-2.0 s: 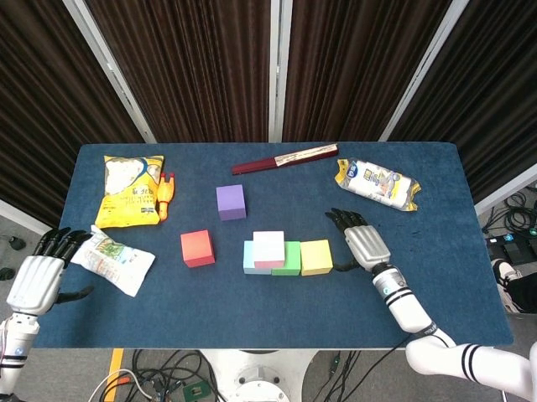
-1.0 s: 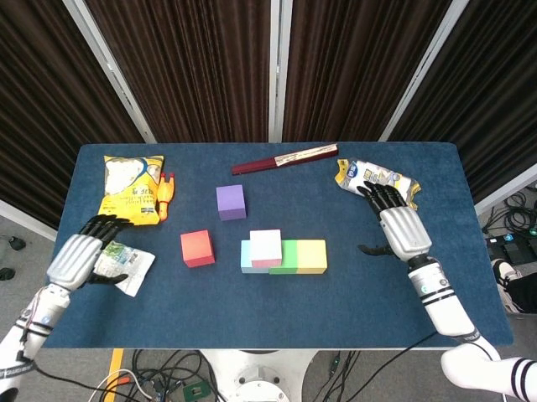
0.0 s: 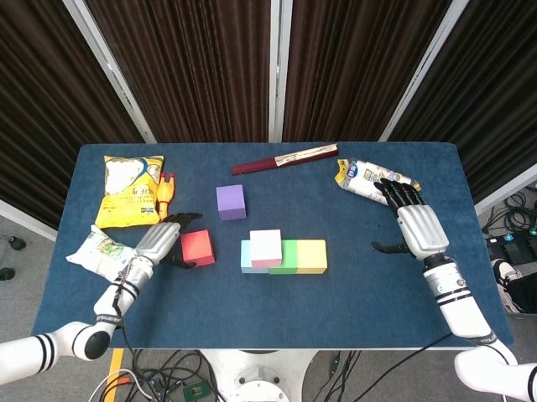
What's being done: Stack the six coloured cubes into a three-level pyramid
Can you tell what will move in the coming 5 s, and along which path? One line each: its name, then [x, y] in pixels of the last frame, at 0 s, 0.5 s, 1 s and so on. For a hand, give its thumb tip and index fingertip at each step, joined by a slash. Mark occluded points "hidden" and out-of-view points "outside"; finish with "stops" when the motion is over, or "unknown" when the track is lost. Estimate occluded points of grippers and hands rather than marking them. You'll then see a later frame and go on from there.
red cube: [197, 249] [195, 249] [190, 237] [210, 221] [246, 224] [260, 234] [263, 234] [263, 234] [263, 234] [262, 230] [277, 226]
left robot hand: [195, 265]/[201, 215] [195, 264]/[199, 224] [191, 252]/[193, 215] [208, 240]/[214, 198] [243, 242]/[257, 203] [257, 252]/[274, 214] [248, 253]/[271, 199] [202, 250]/[216, 191] [173, 256]/[183, 197] [162, 257]/[168, 199] [162, 256]/[167, 198]
right robot hand: [372, 244]/[374, 183] [372, 242]/[375, 182] [376, 235]/[384, 174] [386, 226]/[399, 159] [389, 224]/[404, 157] [390, 226]/[405, 161] [378, 235]/[388, 170] [333, 259]/[330, 193] [292, 258]/[288, 194] [272, 249]/[267, 197] [286, 243]/[280, 197]

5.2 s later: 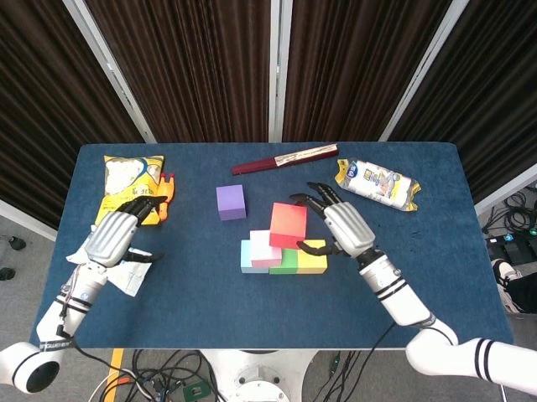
red cube: [288, 225] [309, 236] [307, 244] [304, 246] [303, 247] stops
left robot hand: [163, 255]/[167, 198] [161, 258]/[168, 200] [164, 257]/[170, 201] [164, 257]/[171, 201] [164, 257]/[171, 201] [164, 257]/[171, 200] [164, 257]/[171, 200] [164, 257]/[171, 200] [165, 251]/[173, 196] [184, 234]/[197, 183] [223, 219]/[240, 173]
right robot hand: [298, 243]/[290, 197] [320, 253]/[309, 208] [318, 260]/[307, 215] [315, 261]/[305, 216] [313, 262]/[303, 216] [310, 261]/[299, 216] [308, 262]/[298, 215] [313, 270]/[303, 215] [332, 269]/[321, 211] [361, 251]/[360, 190] [371, 253]/[370, 193]

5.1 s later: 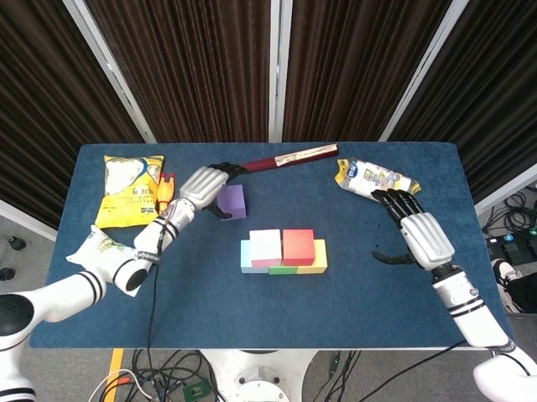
purple cube: [231, 203] [231, 203] [232, 201] [233, 198] [238, 206] [261, 219] [280, 230] [286, 235] stops
left robot hand: [231, 216]/[248, 171] [231, 218]/[246, 174] [229, 214]/[238, 175] [230, 212]/[234, 177] [233, 222]/[240, 182] [256, 238]/[268, 196] [274, 248]/[287, 208] [280, 253]/[292, 213] [282, 256]/[294, 217] [282, 256]/[294, 218] [281, 255]/[295, 213]
right robot hand: [373, 253]/[373, 193] [383, 261]/[382, 204] [390, 266]/[391, 210] [392, 260]/[395, 203] [396, 249]/[402, 190] [407, 246]/[417, 184] [408, 247]/[418, 186] stops

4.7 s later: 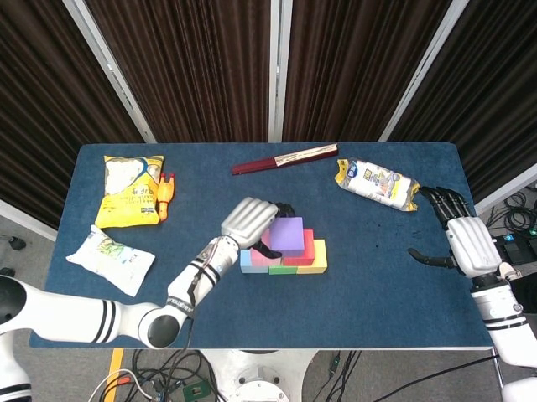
left robot hand: [281, 255]/[294, 215] [281, 255]/[297, 210] [276, 255]/[296, 203] [246, 241]/[260, 183] [182, 214]/[182, 158] [158, 218]/[154, 166] [158, 221]/[156, 170] [159, 221]/[155, 170] [159, 222]/[155, 171] [157, 221]/[154, 170] [129, 223]/[121, 172]
right robot hand: [409, 250]/[419, 189] [409, 250]/[419, 189] [409, 249]/[420, 187] [403, 253]/[413, 191] [370, 263]/[372, 201] [319, 258]/[315, 193] [302, 254]/[295, 193] [294, 252]/[286, 194] [292, 253]/[282, 197] [296, 256]/[284, 198] [340, 250]/[338, 187]

